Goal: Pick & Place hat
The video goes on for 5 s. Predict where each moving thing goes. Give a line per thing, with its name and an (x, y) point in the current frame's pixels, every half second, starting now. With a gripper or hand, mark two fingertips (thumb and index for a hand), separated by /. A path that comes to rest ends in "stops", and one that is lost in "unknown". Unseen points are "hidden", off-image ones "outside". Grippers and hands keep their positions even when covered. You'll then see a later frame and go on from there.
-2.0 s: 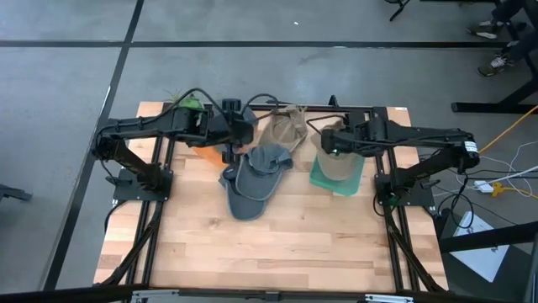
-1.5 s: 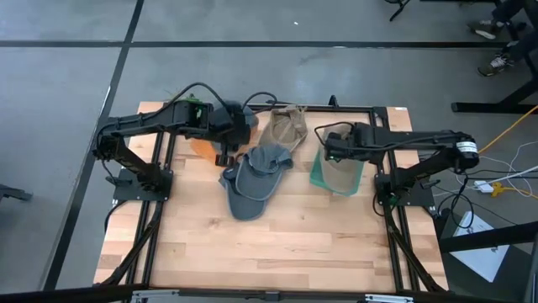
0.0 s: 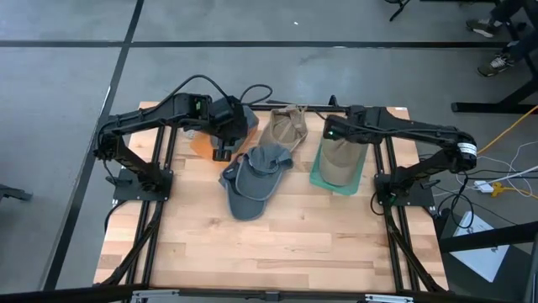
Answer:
blue baseball cap: (262, 171) (262, 171) (262, 171) (262, 171) (262, 171) (263, 168) (264, 154) (281, 150) (295, 153) stops
robot's left gripper: (239, 134)/(239, 139) (243, 132)/(243, 137) (244, 136)/(246, 140) (245, 137)/(246, 141) (248, 135)/(250, 139) (248, 135)/(250, 139) (250, 146)/(250, 151) (250, 126)/(251, 131) (269, 140)/(267, 146) (269, 138)/(268, 144) (271, 136)/(271, 145)
robot's right gripper: (342, 130)/(355, 132) (307, 136)/(317, 129) (296, 160)/(303, 151) (295, 166)/(301, 157) (288, 162)/(295, 154) (291, 153)/(292, 151) (284, 137)/(284, 137) (292, 126)/(292, 126) (312, 124)/(312, 124) stops

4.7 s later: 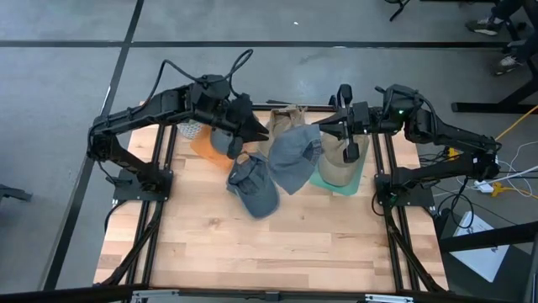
blue baseball cap: (295, 157) (293, 153) (292, 156) (290, 150) (284, 150) (277, 156) (271, 164) (265, 174) (266, 174) (269, 174) (276, 155)
robot's left gripper: (269, 134)/(268, 140) (273, 138)/(273, 150) (278, 145)/(279, 157) (278, 136)/(279, 141) (270, 124)/(271, 125) (265, 120)/(265, 122) (270, 147)/(269, 148) (270, 152)/(270, 153) (271, 151)/(271, 153) (269, 148)/(268, 152) (257, 131)/(258, 143)
robot's right gripper: (312, 125)/(312, 125) (307, 127)/(307, 127) (302, 128)/(302, 128) (302, 128)/(302, 128) (303, 131)/(303, 130) (306, 139)/(306, 134) (289, 159)/(287, 148) (275, 166)/(271, 155) (272, 165)/(270, 161) (274, 166)/(274, 166) (276, 148)/(276, 148)

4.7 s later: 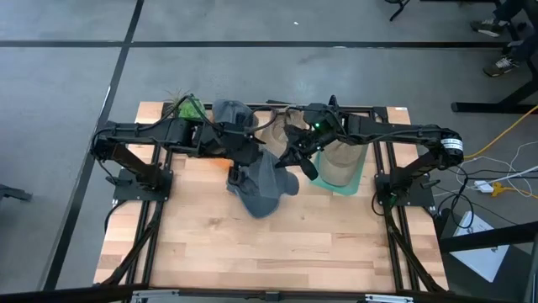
blue baseball cap: (271, 173) (277, 145) (274, 142) (274, 143) (273, 144) (266, 148) (256, 141) (224, 137) (216, 138) (223, 131) (224, 131)
robot's left gripper: (265, 144)/(264, 152) (253, 121)/(259, 129) (262, 128)/(268, 129) (267, 130)/(274, 129) (279, 132)/(284, 132) (272, 135)/(272, 135) (262, 137)/(262, 137) (219, 133)/(219, 134) (211, 130)/(211, 131) (206, 123)/(205, 124) (209, 120)/(209, 121)
robot's right gripper: (276, 165)/(275, 165) (278, 138)/(278, 138) (278, 135)/(278, 135) (278, 136)/(278, 135) (278, 137)/(278, 136) (277, 143)/(278, 140) (280, 148)/(284, 136) (285, 146)/(288, 135) (287, 138)/(292, 127) (289, 132)/(294, 121) (289, 132)/(294, 121)

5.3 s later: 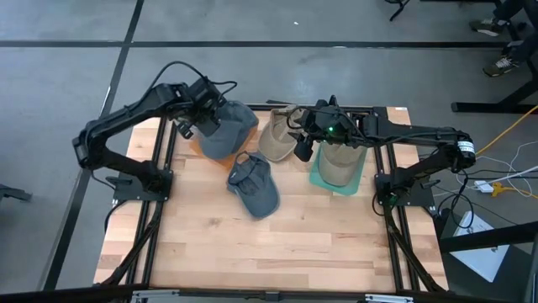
blue baseball cap: (224, 132) (231, 128) (233, 129) (234, 129) (234, 129) (232, 127) (231, 127) (233, 128) (234, 127) (233, 125) (233, 123)
human hand: outside (166, 301)/(161, 298) (176, 301)/(171, 291) (187, 301)/(185, 291) (181, 301)/(179, 287) outside outside outside outside outside outside
robot's left gripper: (213, 119)/(213, 119) (225, 117)/(225, 118) (229, 118)/(229, 118) (227, 113)/(227, 114) (229, 106)/(226, 114) (225, 93)/(227, 106) (221, 125)/(221, 125) (229, 114)/(229, 114) (231, 107)/(231, 107) (225, 92)/(225, 92) (227, 116)/(227, 116)
robot's right gripper: (289, 132)/(294, 121) (289, 132)/(294, 121) (289, 132)/(294, 121) (289, 132)/(294, 121) (290, 134)/(296, 122) (291, 134)/(298, 123) (292, 131)/(299, 122) (292, 131)/(299, 122) (292, 131)/(299, 122) (293, 138)/(299, 129) (284, 163)/(290, 156)

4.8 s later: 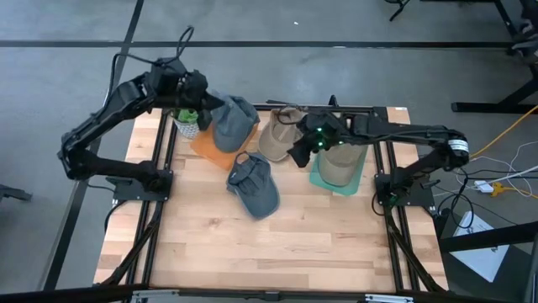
blue baseball cap: (253, 186) (253, 186) (253, 186) (253, 186) (261, 167) (269, 148) (277, 147) (278, 142) (277, 141) (277, 139) (274, 137)
robot's left gripper: (225, 103)/(225, 103) (232, 141)/(232, 141) (229, 176)/(229, 176) (226, 188)/(226, 188) (227, 185)/(227, 185) (228, 181)/(228, 181) (229, 176)/(229, 176) (233, 146)/(234, 149) (244, 126)/(247, 139) (259, 123)/(261, 138) (257, 122)/(258, 128)
robot's right gripper: (288, 152)/(294, 145) (280, 181)/(286, 174) (273, 194)/(281, 188) (268, 196)/(274, 193) (277, 191)/(278, 191) (299, 161)/(299, 161) (301, 144)/(302, 143) (302, 140)/(303, 138) (301, 135)/(301, 135) (301, 132)/(302, 132) (301, 129)/(302, 128)

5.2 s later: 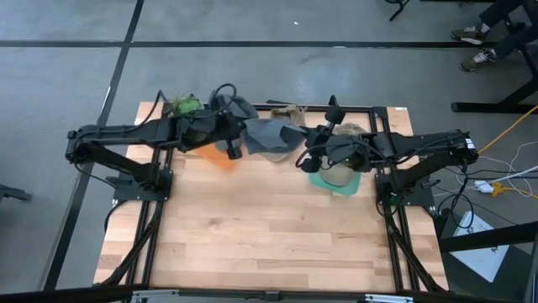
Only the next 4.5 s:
blue baseball cap: (272, 136) (261, 134) (250, 132) (244, 133) (260, 144) (267, 151) (266, 147) (267, 150) (269, 152) (275, 148)
robot's left gripper: (250, 119)/(251, 120) (243, 113)/(244, 114) (240, 103)/(240, 104) (248, 116)/(249, 117) (267, 126)/(267, 127) (271, 127)/(271, 129) (274, 131)/(274, 132) (276, 132)/(276, 134) (275, 130)/(275, 132) (265, 122)/(268, 131)
robot's right gripper: (301, 128)/(301, 127) (296, 131)/(296, 130) (288, 144)/(290, 137) (285, 150)/(288, 135) (280, 147)/(282, 131) (277, 150)/(279, 133) (271, 150)/(271, 133) (272, 145)/(272, 140) (272, 143)/(272, 143) (277, 143)/(277, 143)

